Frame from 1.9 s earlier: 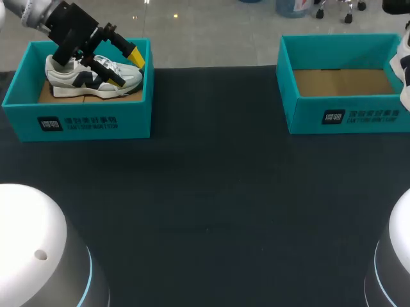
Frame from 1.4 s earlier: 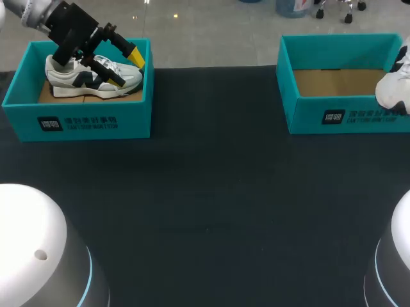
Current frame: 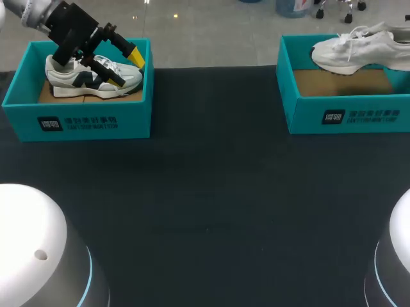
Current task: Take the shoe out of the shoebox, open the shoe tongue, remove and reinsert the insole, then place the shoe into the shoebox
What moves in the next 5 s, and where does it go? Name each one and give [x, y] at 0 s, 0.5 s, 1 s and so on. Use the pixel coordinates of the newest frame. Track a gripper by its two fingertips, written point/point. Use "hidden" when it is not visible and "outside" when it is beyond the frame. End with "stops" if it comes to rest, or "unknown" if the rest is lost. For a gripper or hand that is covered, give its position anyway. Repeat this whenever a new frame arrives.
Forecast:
white sneaker with black logo: [368, 50] [368, 53] [361, 64] [355, 73] [355, 80] [356, 90] [357, 94] stops
left gripper: [122, 87]/[143, 67] [122, 87]/[143, 67] [122, 87]/[143, 67] [122, 87]/[143, 67] [122, 87]/[143, 67] [122, 87]/[143, 67] [122, 87]/[143, 67] [122, 87]/[143, 67] [122, 87]/[143, 67] [111, 85]/[135, 66] [101, 82]/[127, 65]
right gripper: outside outside [409, 59]/[409, 61] [403, 67]/[409, 69] [400, 75]/[409, 77] [397, 86]/[408, 89] [395, 93]/[406, 96] [388, 82]/[409, 85] [391, 68]/[409, 70] [393, 67]/[409, 69] [395, 65]/[409, 67]

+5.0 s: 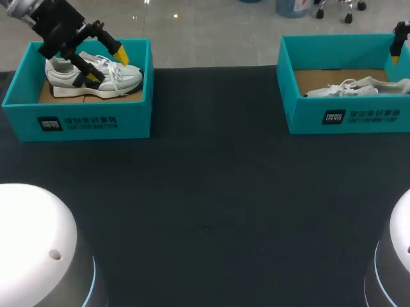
left gripper: [101, 82]/[127, 65] [49, 65]/[83, 58] [35, 60]/[73, 57] [27, 58]/[66, 58] [22, 56]/[60, 58] [17, 55]/[54, 58] [14, 53]/[50, 56] [18, 52]/[52, 54] [25, 55]/[54, 57] [36, 61]/[54, 62] [38, 64]/[55, 64]

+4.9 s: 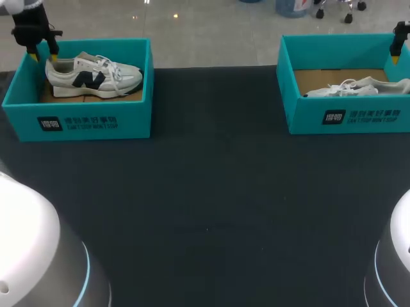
white sneaker with black logo: [93, 77] [93, 77] [93, 77] [93, 77] [89, 66] [85, 51] [80, 37] [74, 24] [84, 22] [103, 22] [119, 27]
left gripper: [38, 62]/[55, 62] [41, 70]/[57, 70] [42, 76]/[57, 73] [43, 81]/[58, 76] [40, 70]/[53, 65] [35, 56]/[46, 50] [28, 43]/[39, 35] [20, 31]/[32, 22] [29, 27]/[41, 18] [44, 26]/[57, 17] [56, 32]/[71, 23]

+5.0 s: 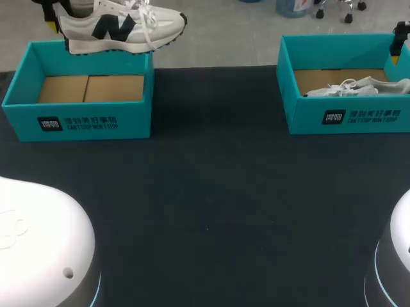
white sneaker with black logo: [119, 27] [122, 31] [122, 33] [152, 45] [182, 57] [211, 70] [220, 81] [228, 91] [234, 111] [237, 144] [238, 168]
left gripper: [56, 32]/[71, 23] [58, 35]/[74, 26] [58, 36]/[74, 28] [85, 50]/[101, 41] [112, 64]/[128, 54] [138, 78]/[155, 67] [146, 90]/[163, 78] [154, 103]/[171, 89] [161, 121]/[178, 107] [168, 151]/[184, 137] [173, 175]/[190, 162]

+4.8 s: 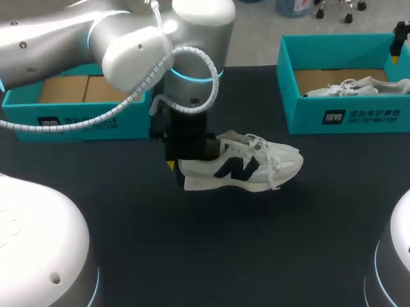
white sneaker with black logo: [238, 163] [237, 176] [237, 189] stops
left gripper: [173, 170]/[188, 157] [174, 181]/[194, 168] [175, 193]/[199, 179] [167, 190]/[204, 177] [154, 188]/[189, 167] [154, 189]/[187, 165] [156, 185]/[184, 156] [159, 182]/[175, 147] [154, 191]/[162, 157] [162, 194]/[166, 162] [169, 197]/[170, 167]

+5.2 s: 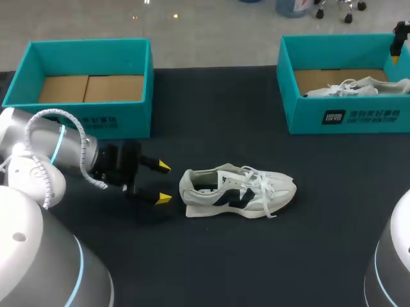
left gripper: [172, 198]/[171, 169] [177, 202]/[177, 174] [185, 204]/[185, 176] [193, 205]/[193, 178] [198, 206]/[198, 180] stops
right gripper: [395, 65]/[409, 67] [395, 65]/[409, 67] [395, 65]/[409, 67] [395, 65]/[409, 67] [395, 65]/[409, 67] [395, 65]/[409, 67] [393, 65]/[409, 67] [371, 74]/[408, 73] [352, 96]/[395, 93] [334, 106]/[377, 102] [315, 112]/[358, 108]

